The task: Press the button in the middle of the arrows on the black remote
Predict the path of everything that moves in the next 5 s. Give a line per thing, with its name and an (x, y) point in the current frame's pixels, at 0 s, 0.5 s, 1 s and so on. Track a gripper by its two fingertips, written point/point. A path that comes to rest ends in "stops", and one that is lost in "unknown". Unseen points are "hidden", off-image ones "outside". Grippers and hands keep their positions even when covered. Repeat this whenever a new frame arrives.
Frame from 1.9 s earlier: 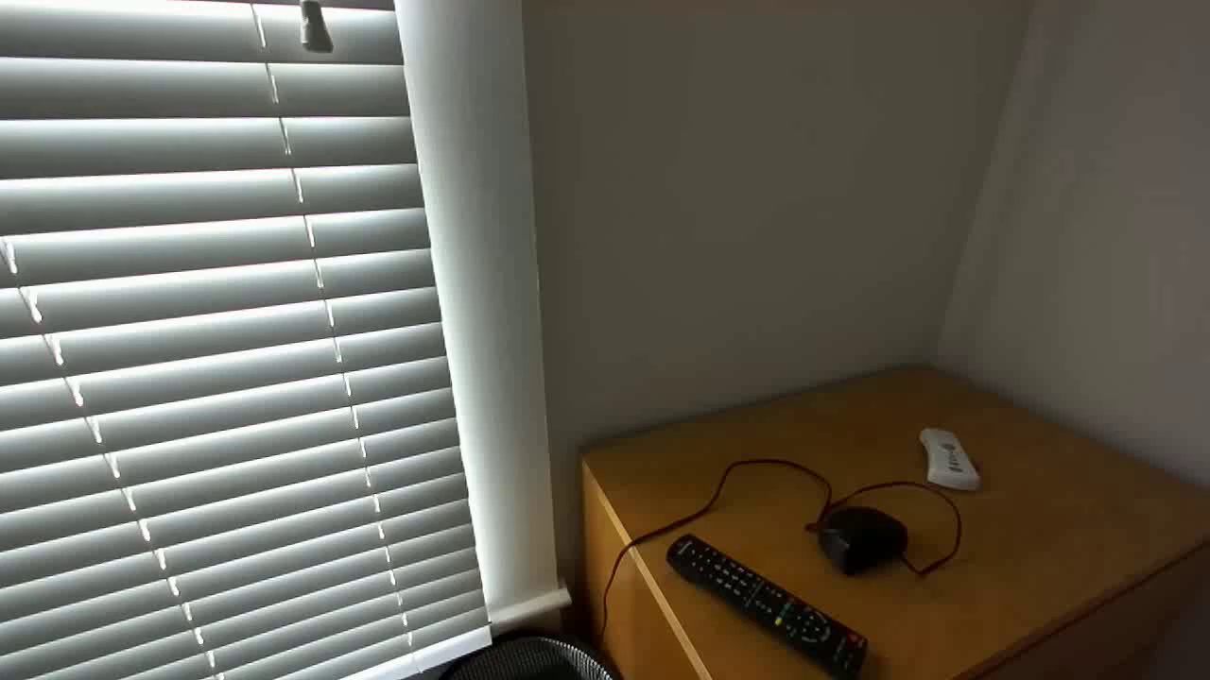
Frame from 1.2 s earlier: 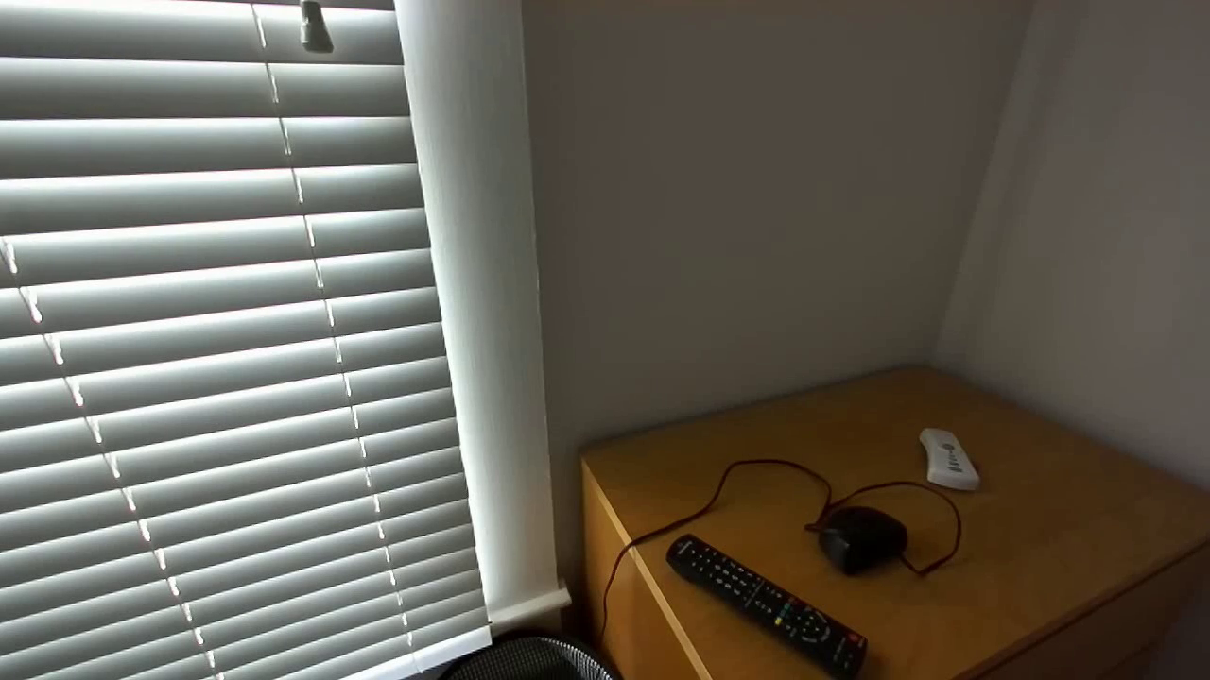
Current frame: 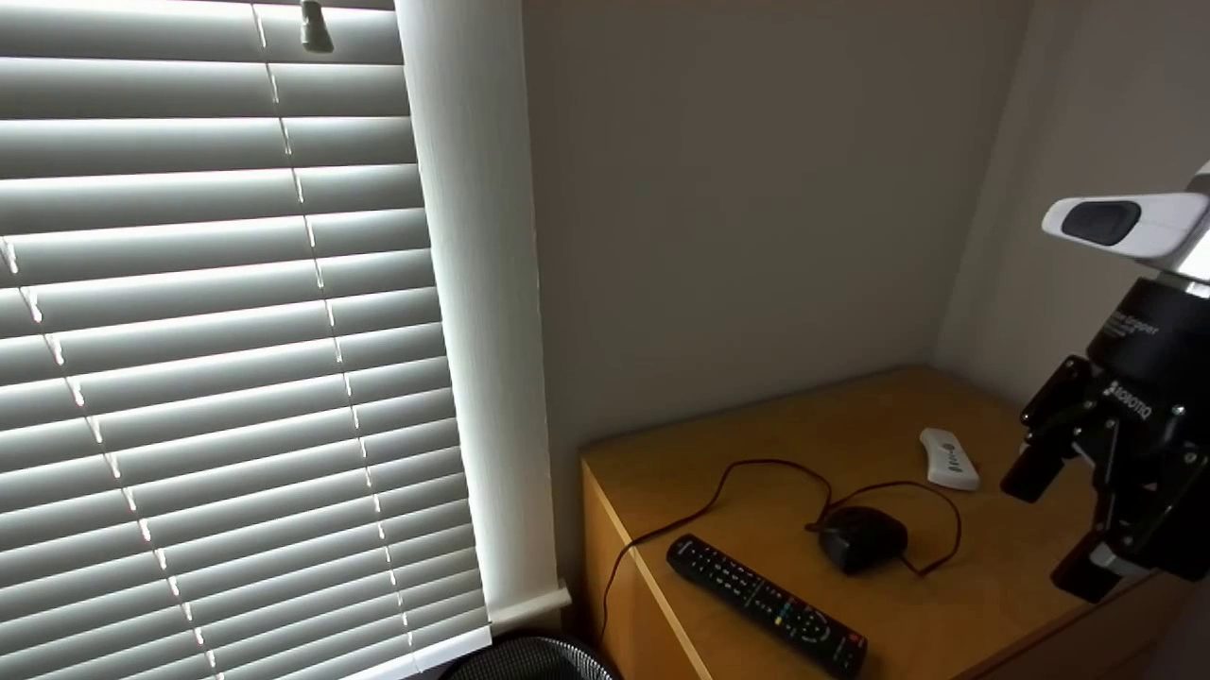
gripper: (1015, 497)/(1069, 585) (974, 544)/(1048, 638) (973, 538)/(1045, 631) (931, 569)/(1005, 673) (872, 581)/(889, 620) (844, 602)/(844, 603) (830, 610)/(830, 611) (824, 622)/(824, 623) (816, 621)/(816, 622) (815, 620)/(815, 621) (808, 613)/(809, 614)

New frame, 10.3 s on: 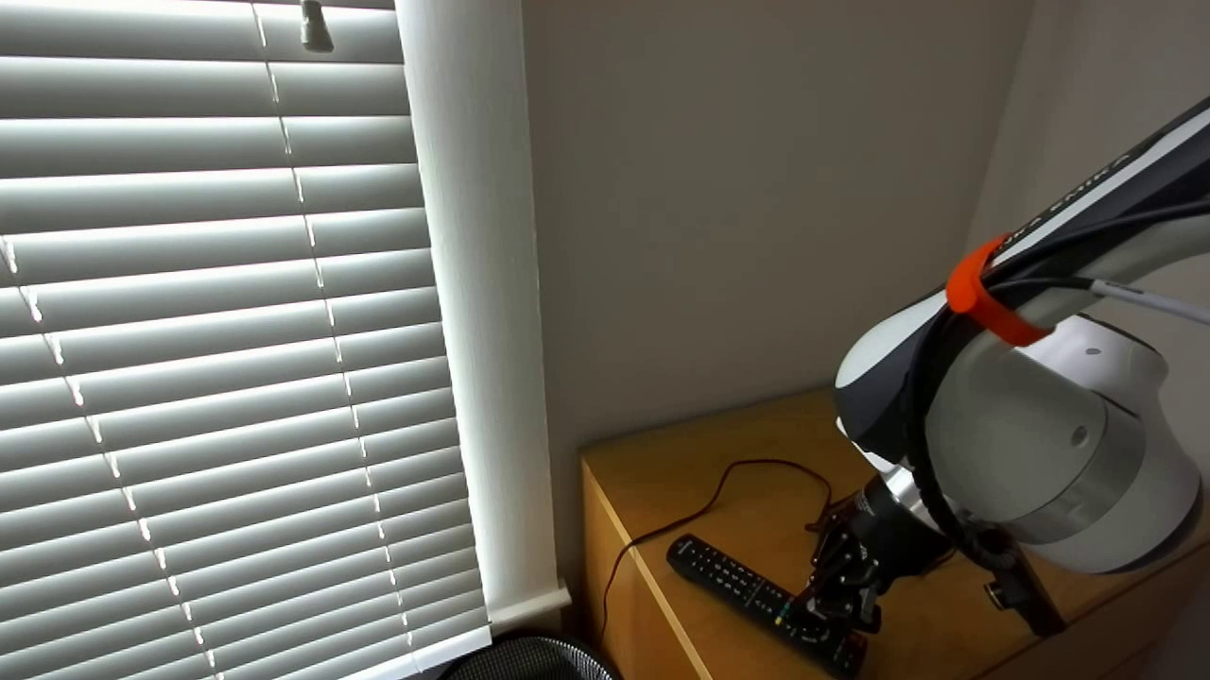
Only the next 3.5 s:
gripper: (796, 616)/(796, 617) (797, 617)/(797, 618) (797, 618)/(797, 619) (801, 614)/(801, 615) (802, 589)/(802, 589) (846, 565)/(845, 577) (929, 473)/(928, 510) (1010, 425)/(1014, 464)

